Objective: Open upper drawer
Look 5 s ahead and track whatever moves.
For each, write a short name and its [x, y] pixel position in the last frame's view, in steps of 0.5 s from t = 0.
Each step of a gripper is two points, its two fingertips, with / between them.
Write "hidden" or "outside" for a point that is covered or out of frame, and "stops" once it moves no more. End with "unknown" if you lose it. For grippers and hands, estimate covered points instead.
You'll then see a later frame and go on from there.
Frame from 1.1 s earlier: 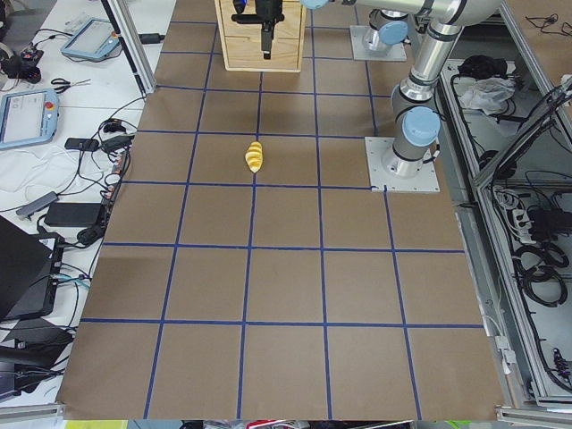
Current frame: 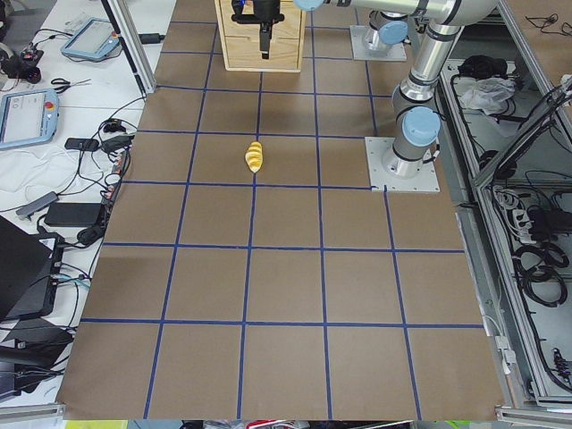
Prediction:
black robot gripper: [265, 59]/[265, 55] [262, 51]/[262, 48] [258, 43]/[258, 40] [255, 38]/[255, 34] [255, 39]/[255, 36] [255, 41]/[255, 37] [256, 44]/[256, 40] [256, 45]/[256, 42] [256, 46]/[256, 43] [254, 49]/[254, 46] [251, 56]/[251, 52]

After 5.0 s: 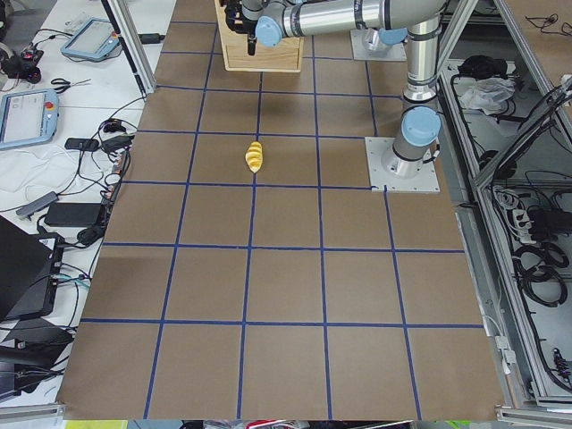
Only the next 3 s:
wooden drawer with black handle: [260, 15] [260, 24] [259, 33] [259, 39] stops
black robot gripper: [251, 55]/[251, 52] [248, 65]/[248, 62] [245, 75]/[245, 71] [245, 81]/[245, 77] [248, 84]/[248, 80] [254, 75]/[254, 72] [261, 65]/[261, 61]

